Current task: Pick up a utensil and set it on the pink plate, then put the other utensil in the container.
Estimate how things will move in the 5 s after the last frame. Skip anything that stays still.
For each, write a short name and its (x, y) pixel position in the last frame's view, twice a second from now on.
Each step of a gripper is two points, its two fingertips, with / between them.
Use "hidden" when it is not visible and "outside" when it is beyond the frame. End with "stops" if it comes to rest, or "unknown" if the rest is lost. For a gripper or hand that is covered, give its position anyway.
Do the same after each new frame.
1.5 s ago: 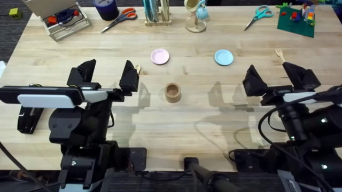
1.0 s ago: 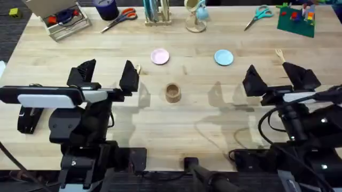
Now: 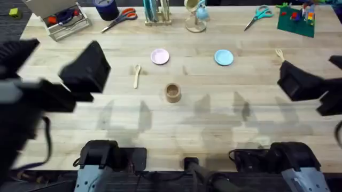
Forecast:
wooden spoon: (137, 76) (137, 76) (137, 76) (137, 76) (137, 76) (137, 76) (137, 76) (137, 76) (138, 76) (134, 72) (138, 52)
robot's left gripper: (36, 40)/(89, 41) (36, 16)/(89, 16) (57, 17)/(102, 16) (72, 28)/(112, 27) (102, 58)/(130, 57) (122, 63)/(146, 65) (127, 74)/(148, 75) (130, 74)/(146, 74) (138, 74)/(139, 74) (134, 69)/(134, 69) (131, 20)/(131, 20)
robot's right gripper: (287, 62)/(331, 57) (301, 38)/outside (290, 42)/(333, 38) stops

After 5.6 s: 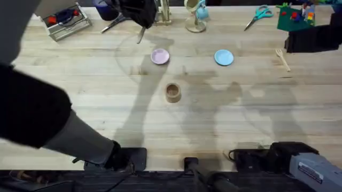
wooden spoon: (144, 29) (150, 38) (156, 48) (159, 54) (159, 55) stops
robot's left gripper: (146, 24)/(146, 24) (153, 34)/(153, 34) (159, 44)/(159, 44) (161, 53)/(161, 53) (160, 54)/(160, 54) (159, 54)/(162, 55) (157, 54)/(164, 56) (145, 39)/(164, 43) (120, 29)/(152, 36) (89, 36)/(131, 46) (64, 41)/(112, 64)

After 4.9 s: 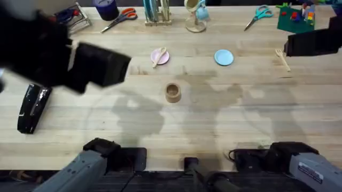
wooden fork: (283, 60) (283, 60) (283, 60) (283, 60) (283, 60) (283, 60) (283, 60) (283, 60) (283, 60) (281, 59) (296, 48)
robot's left gripper: (71, 40)/(118, 59) (85, 55)/(127, 90) (110, 81)/(141, 119) stops
robot's right gripper: (289, 46)/(332, 42) (289, 46)/(332, 42) (289, 46)/(332, 42) (295, 50)/(338, 47) (308, 45)/outside (286, 52)/(313, 46) (277, 53)/(302, 48) (272, 56)/(294, 53) (270, 58)/(291, 56) (280, 57)/(281, 57) (282, 58)/(282, 58)

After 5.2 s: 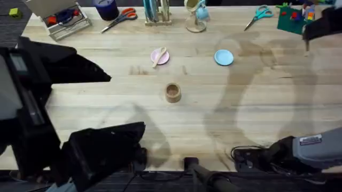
wooden fork: (306, 41) (298, 28) (289, 15) (282, 5) (278, 1) hidden hidden (220, 4) (208, 21) (195, 38) (184, 55)
robot's right gripper: (306, 36)/(306, 36) (322, 11)/(322, 11) outside outside outside outside outside outside (211, 26)/(211, 26) (200, 37)/(200, 36) (183, 54)/(183, 54)

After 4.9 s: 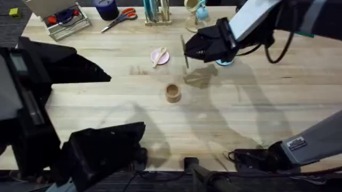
wooden fork: (185, 52) (179, 66) (175, 76) (173, 79) (171, 82) (171, 85) (171, 88) (170, 92) (169, 95) stops
robot's right gripper: (186, 50)/(186, 50) (178, 69)/(178, 69) (175, 74)/(175, 74) (172, 77)/(172, 77) (171, 82)/(171, 81) (171, 83)/(171, 83) (172, 85)/(171, 82) (173, 87)/(170, 80) (177, 94)/(167, 71) (178, 84)/(169, 62) (180, 58)/(183, 42)

